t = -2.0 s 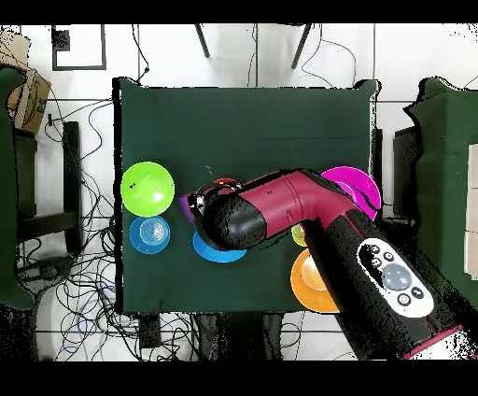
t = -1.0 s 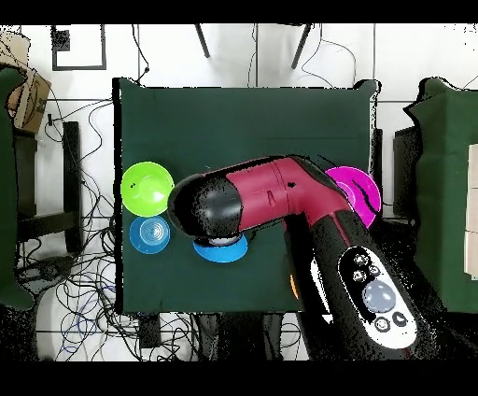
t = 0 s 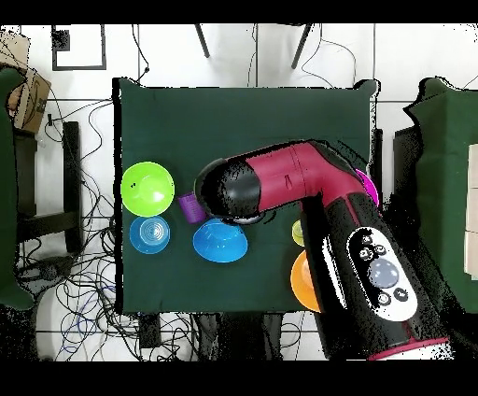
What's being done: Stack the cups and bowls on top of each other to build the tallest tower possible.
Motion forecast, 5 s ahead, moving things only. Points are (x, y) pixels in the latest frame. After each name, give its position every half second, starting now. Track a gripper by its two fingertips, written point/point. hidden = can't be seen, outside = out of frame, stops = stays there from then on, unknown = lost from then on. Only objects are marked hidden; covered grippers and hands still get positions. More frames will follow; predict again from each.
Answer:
gripper: (242, 191)/(258, 188) (244, 176)/(260, 173) (234, 175)/(249, 172) (220, 184)/(234, 182) (208, 182)/(223, 182) (193, 180)/(208, 180) (183, 174)/(198, 174) (186, 172)/(200, 172) (194, 177)/(208, 176) stops

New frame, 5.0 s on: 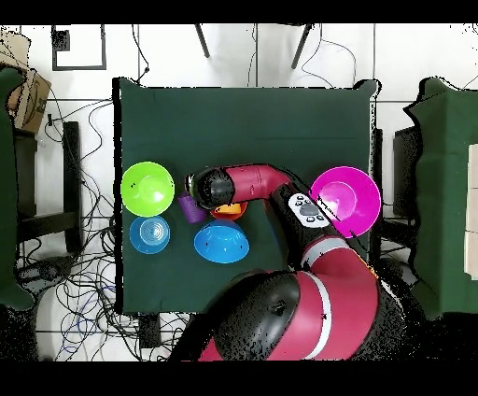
green bowl: (148, 189) (148, 189) (148, 189) (148, 189) (148, 189) (148, 189) (148, 189) (139, 190) (134, 190) stops
small blue bowl: (150, 235) (150, 235) (150, 235) (150, 235) (150, 235) (150, 235) (150, 235) (149, 235) (141, 244) (139, 247) (139, 249)
gripper: (197, 180)/(210, 179) (197, 179)/(210, 178) (197, 178)/(210, 178) (197, 178)/(210, 178) (197, 178)/(210, 178) (195, 182)/(209, 180) (186, 191)/(199, 189) (170, 201)/(184, 200) (159, 210)/(173, 210) stops

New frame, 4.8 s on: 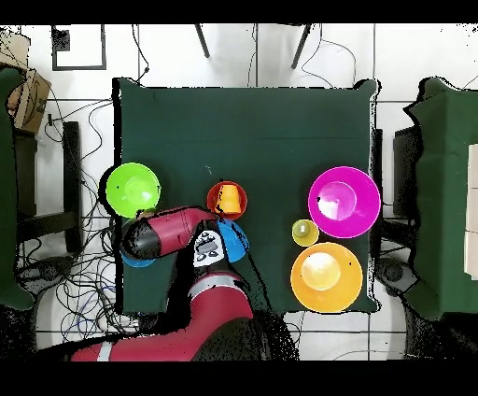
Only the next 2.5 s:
gripper: (157, 211)/(171, 212) (154, 212)/(168, 213) (146, 213)/(160, 214) (146, 217)/(160, 218) (152, 214)/(166, 216) (160, 211)/(173, 213)

